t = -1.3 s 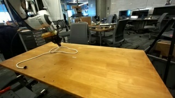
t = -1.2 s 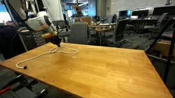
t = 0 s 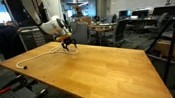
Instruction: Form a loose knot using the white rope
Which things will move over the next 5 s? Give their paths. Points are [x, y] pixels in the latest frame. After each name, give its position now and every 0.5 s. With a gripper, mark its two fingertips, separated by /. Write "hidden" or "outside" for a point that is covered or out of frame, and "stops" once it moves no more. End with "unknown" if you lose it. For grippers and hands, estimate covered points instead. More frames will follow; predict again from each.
gripper: [76, 48]/[69, 51] [82, 51]/[75, 54] [81, 53]/[78, 54] [80, 53]/[78, 53] [73, 44]/[72, 45] [69, 37]/[67, 37] [73, 39]/[66, 42] [76, 45]/[69, 48] [77, 47]/[69, 50] [75, 47]/[67, 50] [77, 48]/[70, 50]

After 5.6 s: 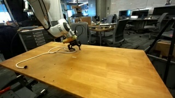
white rope: [51, 54] [51, 53] [51, 53] [51, 53] [51, 53] [51, 53] [51, 53] [51, 53] [50, 52] [47, 52] [47, 52]
gripper: [80, 50]/[75, 52] [80, 50]/[78, 51] [78, 47]/[77, 47] [75, 43]/[73, 43] [77, 45]/[71, 46] [80, 48]/[74, 48] [79, 49]/[75, 49] [78, 48]/[78, 49] [74, 40]/[73, 40] [55, 35]/[55, 34] [64, 41]/[60, 40]

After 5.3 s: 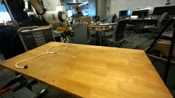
white rope: [48, 52] [49, 52] [49, 53] [49, 53] [49, 53] [49, 53] [49, 53] [49, 53] [50, 52] [62, 53] [76, 53]
gripper: [73, 40]/[67, 41] [82, 39]/[75, 42] [83, 40]/[75, 43] [81, 41]/[72, 43] [75, 44]/[67, 47] [69, 47]/[62, 50] [70, 49]/[63, 51] [68, 50]/[66, 51] [71, 49]/[70, 49] [91, 46]/[91, 46] [113, 44]/[112, 45]

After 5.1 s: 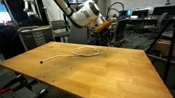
gripper: [112, 46]/[111, 46] [108, 48]/[103, 50] [102, 43]/[95, 48] [92, 36]/[84, 40] [95, 35]/[86, 37] [92, 37]/[86, 38] [87, 36]/[81, 36] [85, 42]/[79, 45] [79, 49]/[72, 53] [73, 53]/[68, 57] [71, 52]/[66, 56]

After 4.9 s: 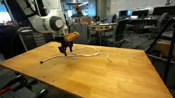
white rope: [81, 54] [81, 54] [81, 54] [81, 54] [81, 54] [80, 54] [79, 54] [70, 51] [60, 48] [54, 48] [55, 50]
gripper: [71, 52]/[66, 55] [68, 56]/[65, 58] [67, 56]/[67, 56] [68, 54]/[65, 57] [67, 55]/[64, 58] [65, 56]/[65, 56] [61, 52]/[61, 53] [54, 38]/[54, 38] [36, 27]/[36, 27] [44, 35]/[44, 37] [68, 44]/[65, 48]

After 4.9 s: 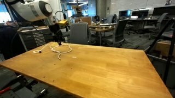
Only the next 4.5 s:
gripper: [63, 41]/[61, 45] [71, 50]/[67, 53] [71, 46]/[70, 46] [71, 36]/[75, 36] [70, 40]/[76, 39] [63, 47]/[71, 45] [63, 47]/[71, 45] [67, 48]/[73, 46] [66, 48]/[71, 45] [66, 50]/[66, 49]

